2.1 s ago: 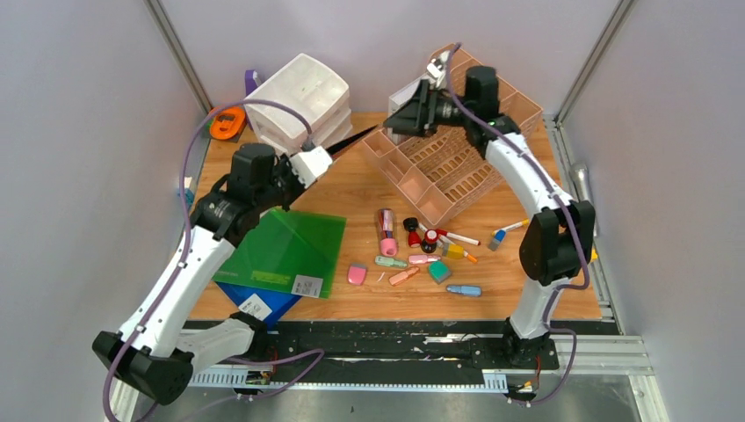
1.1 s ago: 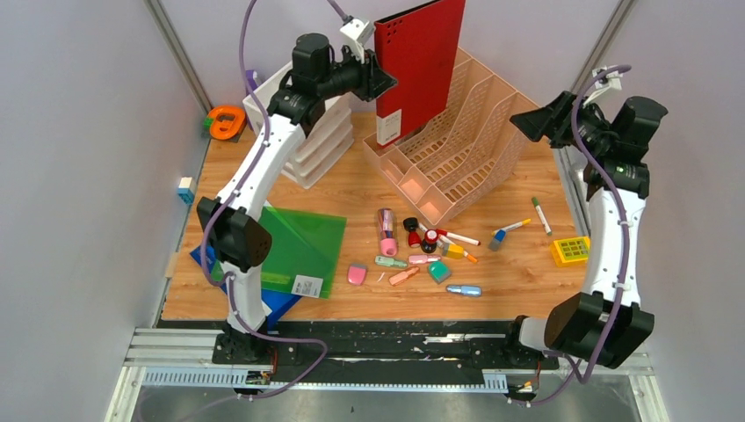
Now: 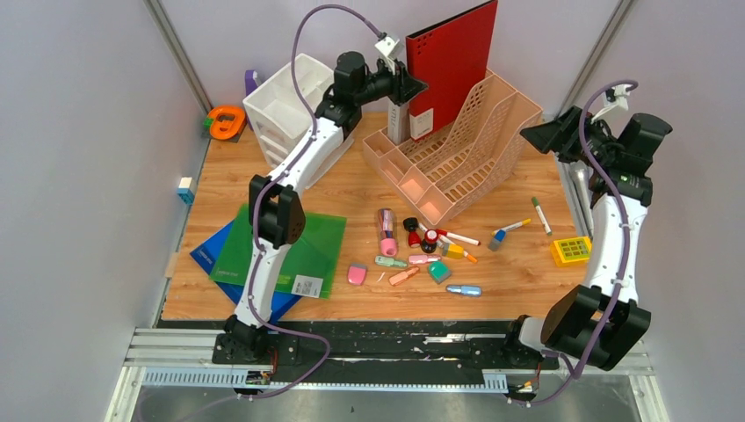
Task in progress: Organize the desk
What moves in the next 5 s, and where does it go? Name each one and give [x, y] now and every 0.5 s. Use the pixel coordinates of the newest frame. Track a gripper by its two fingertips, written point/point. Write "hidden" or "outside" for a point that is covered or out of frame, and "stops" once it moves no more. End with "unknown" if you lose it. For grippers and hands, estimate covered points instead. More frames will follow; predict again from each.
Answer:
red folder: [449, 71] [449, 101] [449, 104] stops
green folder: [281, 252] [281, 252] [281, 252] [281, 252] [281, 252] [281, 252] [281, 252] [278, 246] [274, 240] [284, 231] [291, 222]
robot's left gripper: [425, 81]/[429, 85] [425, 111]/[429, 115] [412, 119]/[428, 139] [347, 134]/[366, 163] [250, 195]/[277, 213] [243, 238]/[263, 266] [248, 248]/[270, 266] [254, 254]/[275, 271] [258, 254]/[277, 272] [251, 225]/[269, 250] [256, 208]/[268, 240]
robot's right gripper: [523, 130]/[540, 136] [521, 136]/[538, 143] [519, 139]/[534, 144] [453, 160]/[471, 151] [363, 213]/[376, 192] [332, 276]/[339, 248] [325, 307]/[323, 273] [316, 287]/[316, 265] [318, 273]/[318, 271] [326, 259]/[326, 258] [336, 228]/[336, 226]

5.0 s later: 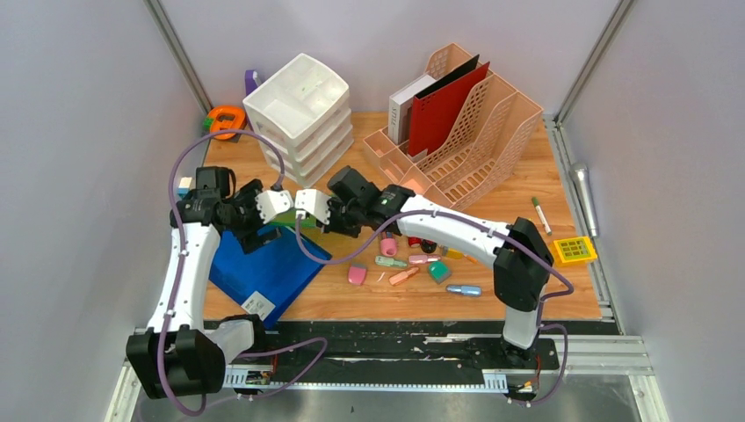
green folder: [291, 223] [292, 214] [291, 208] [272, 184] [249, 158] [285, 175] [333, 209] [350, 214] [355, 209] [375, 181] [402, 142]
robot's left gripper: [255, 209]/[267, 241] [282, 198]/[286, 221] [284, 210]/[284, 212] [272, 182]/[272, 186] [242, 159]/[242, 163] [271, 174]/[271, 176] [314, 221]/[314, 222] [324, 226]/[324, 227] [327, 220]/[327, 221] [324, 206]/[319, 215] [285, 142]/[288, 173]
robot's right gripper: [335, 229]/[336, 228] [337, 217]/[338, 216] [341, 212]/[345, 194] [351, 193]/[363, 168] [372, 166]/[385, 144] [385, 153]/[395, 135] [393, 167]/[397, 150] [391, 182]/[392, 175] [394, 189]/[390, 188] [405, 178]/[405, 178] [439, 140]/[439, 140]

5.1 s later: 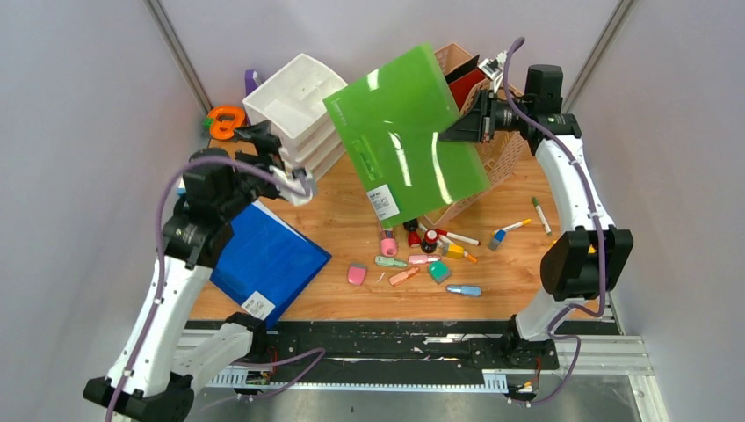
green folder: [407, 135] [406, 138] [405, 141] [407, 133] [409, 123] [419, 87] [439, 80] [461, 89] [471, 102] [471, 117] [470, 126]
robot's left gripper: [271, 124]/[284, 162] [302, 138]/[329, 165] [333, 144]/[352, 154] [352, 132]/[357, 137] [365, 119]/[365, 119] [389, 75]/[389, 75] [416, 67]/[416, 67] [441, 78]/[441, 78] [453, 94]/[453, 94] [454, 110]/[454, 111] [433, 120]/[454, 142]
robot's right gripper: [440, 136]/[440, 136] [440, 137]/[440, 137] [443, 145]/[443, 144] [441, 152]/[441, 151] [459, 139]/[461, 136] [503, 123]/[519, 119] [519, 129]/[539, 127] [522, 134]/[541, 133] [519, 141]/[537, 141] [516, 147]/[533, 148] [514, 149]/[531, 149]

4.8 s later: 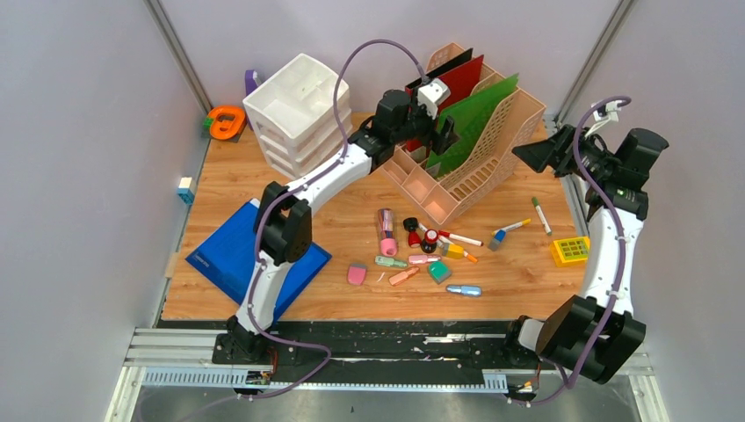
blue folder: [258, 261] [258, 261] [258, 261] [258, 261] [258, 261] [258, 259] [258, 251] [260, 245] stops
robot's left gripper: [440, 118]/[461, 138] [397, 130]/[416, 160] [255, 197]/[281, 220] [193, 246]/[225, 249] [183, 259]/[213, 255] [185, 256]/[213, 252] [185, 253]/[212, 252] [194, 256]/[219, 254] [190, 252]/[219, 248] [189, 261]/[221, 254] [196, 274]/[224, 266]
robot's right gripper: [515, 148]/[532, 149] [507, 152]/[524, 149] [401, 178]/[416, 155] [333, 267]/[335, 237] [317, 300]/[313, 269] [302, 305]/[295, 275] [294, 288]/[293, 281] [308, 273]/[308, 272] [325, 267]/[323, 257] [316, 220]/[324, 199] [308, 226]/[321, 209]

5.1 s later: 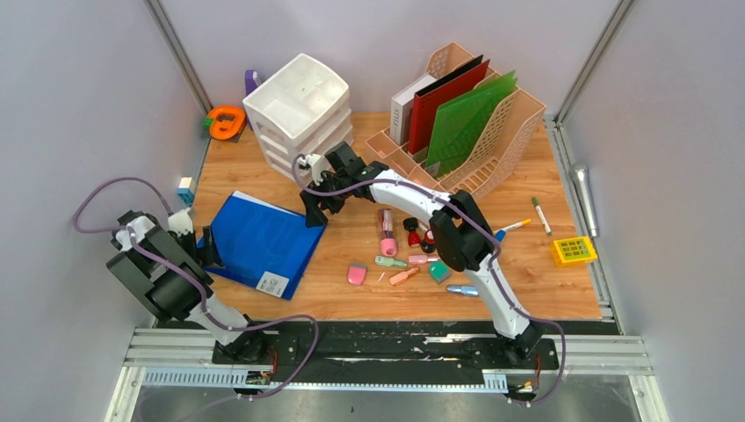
blue folder: [261, 245] [263, 244] [263, 250] [264, 252] [269, 254] [269, 247] [268, 243] [262, 222] [290, 163] [337, 114] [419, 98]
robot's left gripper: [197, 275]/[224, 266] [199, 265]/[224, 256] [203, 249]/[224, 239] [214, 232]/[234, 227] [227, 226]/[240, 225] [236, 222]/[245, 226] [243, 222]/[247, 224] [237, 206]/[237, 206] [255, 157]/[256, 157] [297, 107]/[298, 108] [392, 91]/[393, 92]
robot's right gripper: [308, 226]/[321, 209] [308, 232]/[322, 222] [306, 247]/[319, 241] [300, 261]/[312, 256] [300, 262]/[312, 257] [302, 261]/[313, 257] [304, 258]/[314, 254] [313, 232]/[324, 224] [367, 142]/[385, 125] [523, 90]/[552, 93] [537, 95]/[556, 104]

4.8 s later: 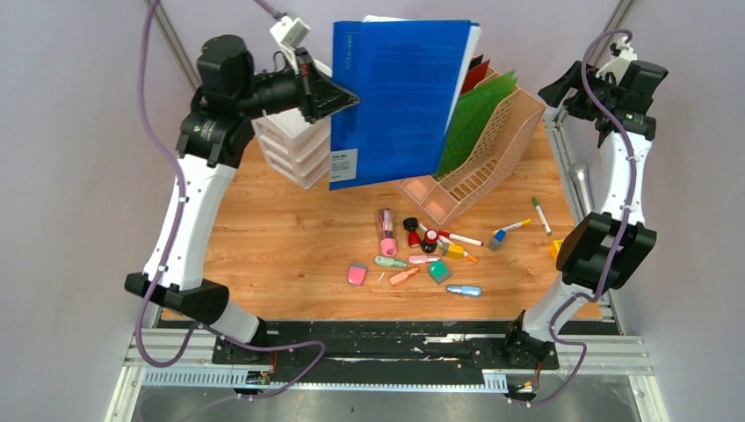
green folder: [469, 125] [469, 125] [469, 125] [470, 124] [471, 124] [472, 124] [474, 120] [478, 121] [477, 120] [479, 120] [483, 117]
blue folder: [399, 103] [456, 91] [486, 92] [499, 104] [499, 122] [503, 126] [504, 132] [500, 138] [496, 136] [498, 133] [503, 125]
robot's left gripper: [358, 95]/[359, 96] [429, 83]/[430, 84] [459, 86]/[460, 87] [479, 87]/[480, 89] [476, 122]/[477, 123] [479, 126]/[480, 127] [480, 133]/[481, 134] [468, 158]/[479, 175] [428, 154]/[444, 184] [363, 176]/[380, 207] [340, 178]/[359, 208]
robot's right gripper: [541, 92]/[564, 101] [525, 100]/[538, 108] [546, 102]/[557, 111] [559, 112]/[570, 121] [555, 118]/[567, 127] [543, 126]/[554, 135] [540, 126]/[551, 135] [538, 131]/[551, 139] [523, 148]/[543, 150] [505, 156]/[523, 158] [530, 114]/[546, 114]

